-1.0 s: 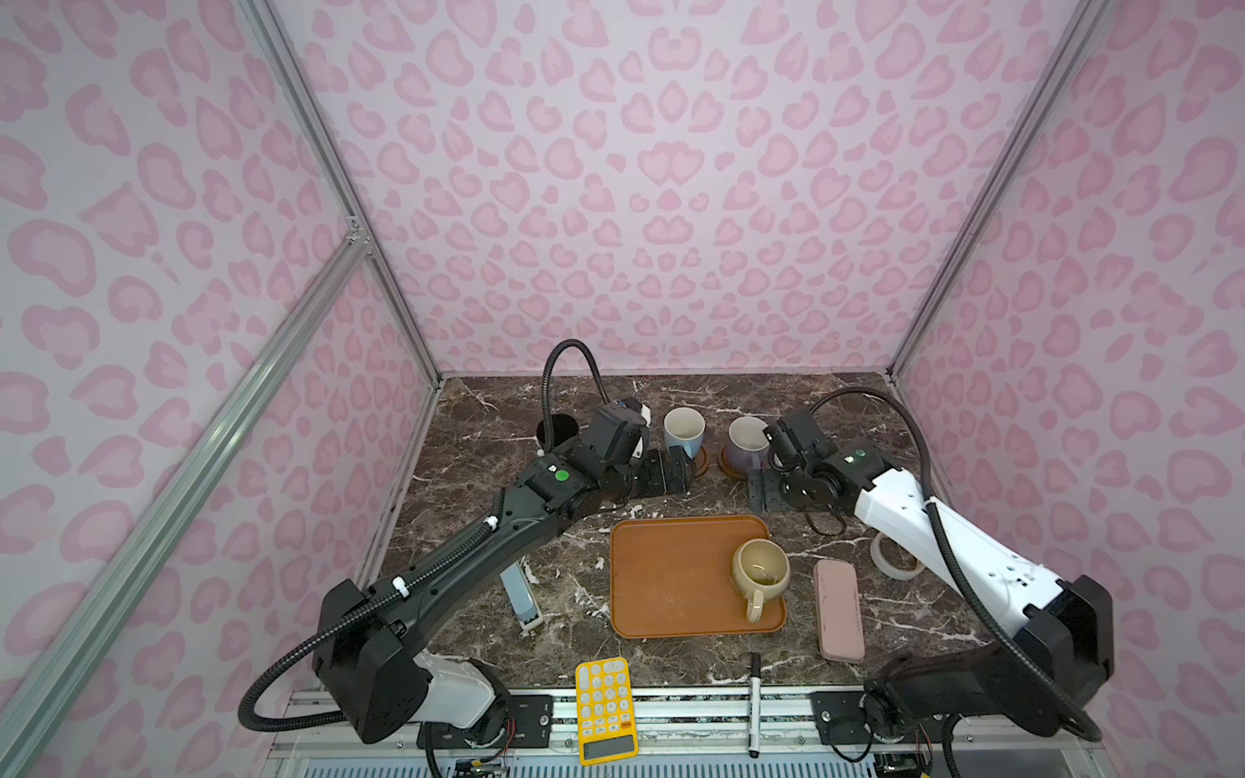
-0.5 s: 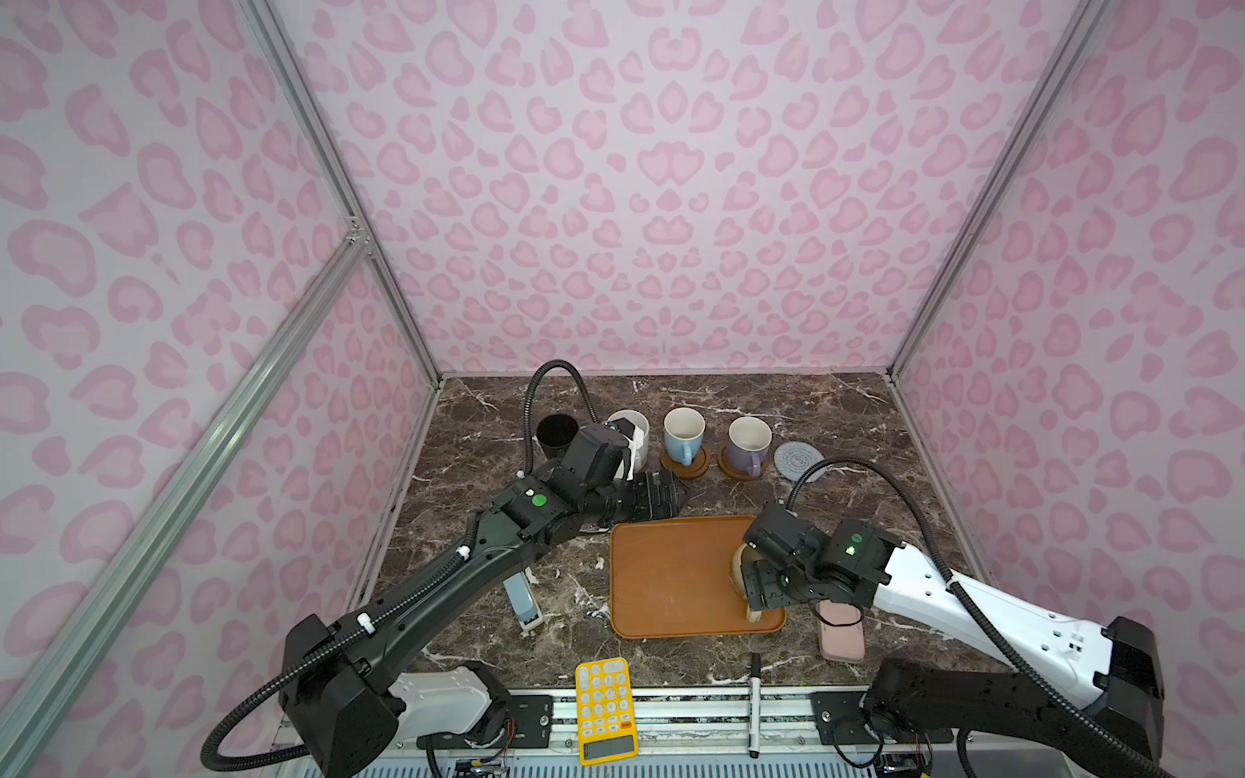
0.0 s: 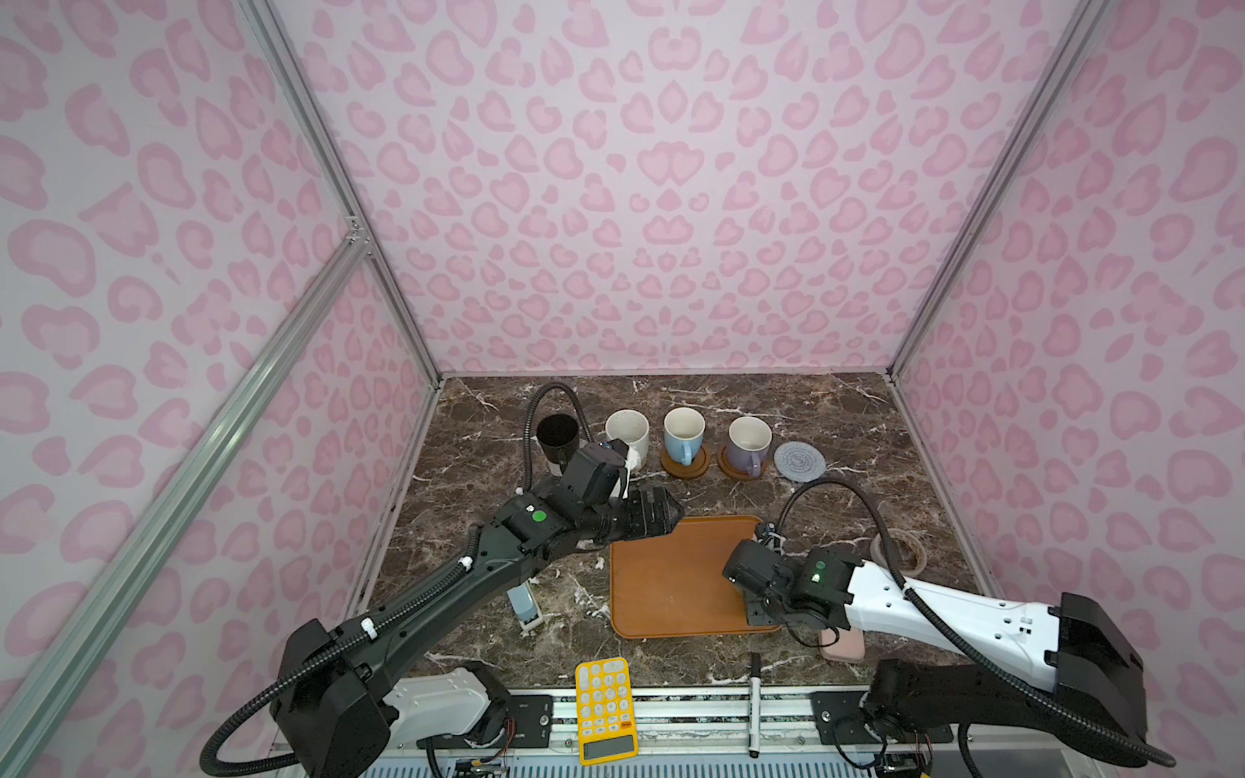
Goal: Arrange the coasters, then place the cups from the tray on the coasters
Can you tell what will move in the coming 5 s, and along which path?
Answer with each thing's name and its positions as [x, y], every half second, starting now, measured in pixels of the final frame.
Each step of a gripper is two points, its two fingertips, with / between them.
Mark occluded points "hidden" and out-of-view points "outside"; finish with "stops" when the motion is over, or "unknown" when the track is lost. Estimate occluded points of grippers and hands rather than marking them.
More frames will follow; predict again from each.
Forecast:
beige mug: [761, 574] [761, 574] [761, 574] [754, 559] [757, 554] [755, 557] [751, 562] [751, 554] [753, 548] [763, 529] [799, 495]
robot's left gripper: [642, 518]/[683, 511] [647, 523]/[688, 516] [651, 529]/[692, 522] [654, 533]/[695, 525] [655, 531]/[696, 521] [659, 528]/[700, 519] [658, 529]/[698, 519] [656, 530]/[697, 520] [655, 529]/[696, 519] [659, 521]/[701, 510] [690, 490]/[732, 480]
robot's right gripper: [749, 602]/[776, 601] [751, 599]/[763, 599] [752, 597]/[761, 596] [754, 594]/[763, 593] [759, 588]/[768, 588] [758, 598]/[766, 598] [750, 608]/[769, 606] [753, 593]/[761, 592] [756, 588]/[764, 587] [763, 569]/[771, 568] [796, 531]/[805, 532]

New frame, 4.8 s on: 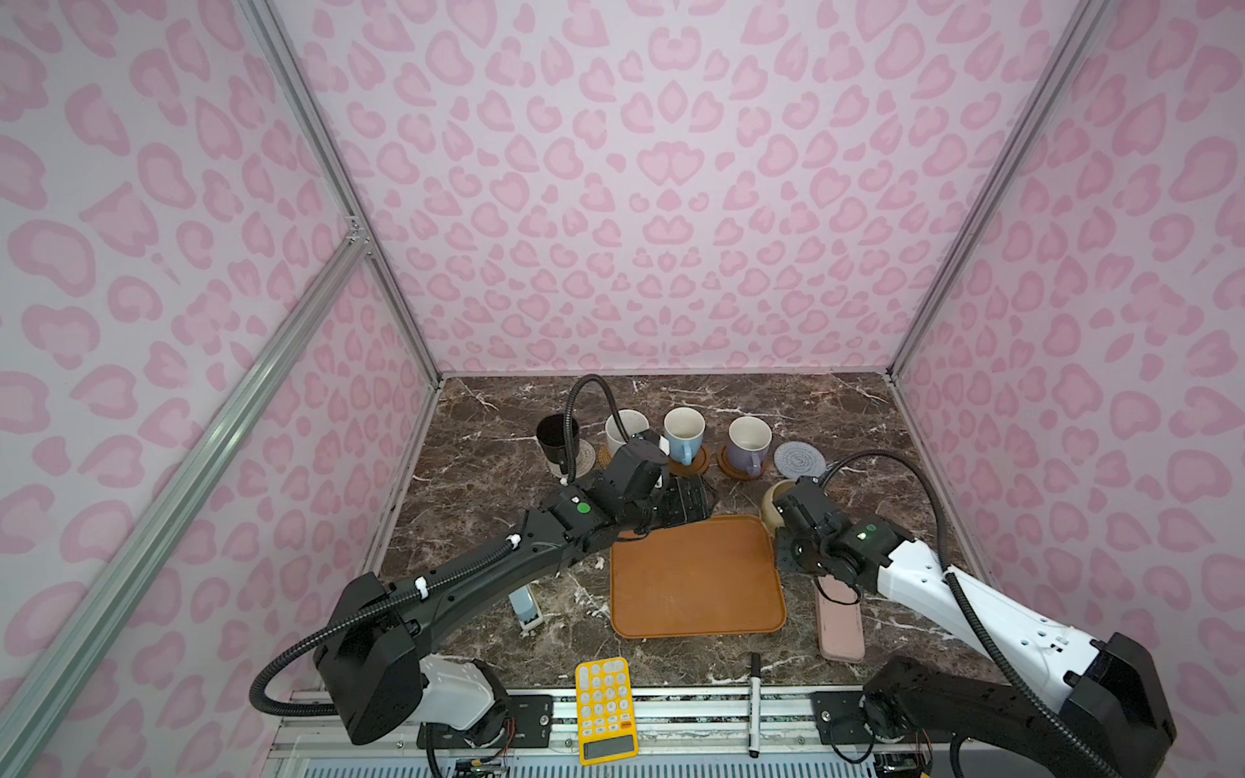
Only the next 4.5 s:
beige mug: [788, 512] [817, 471] [814, 454] stops
robot's left gripper: [676, 506]/[717, 495] [710, 470]/[753, 460] [722, 451]/[765, 440] [718, 459]/[762, 449] [716, 463]/[759, 453] [713, 463]/[756, 453] [703, 459]/[748, 449] [554, 463]/[606, 454] [460, 484]/[510, 465] [450, 497]/[496, 478]
robot's right gripper: [784, 549]/[793, 550] [809, 506]/[817, 508] [808, 481]/[815, 483] [804, 475]/[812, 476] [801, 474]/[810, 475] [802, 476]/[822, 478] [808, 472]/[831, 475] [833, 479]/[885, 492] [844, 494]/[890, 505] [836, 479]/[880, 487]

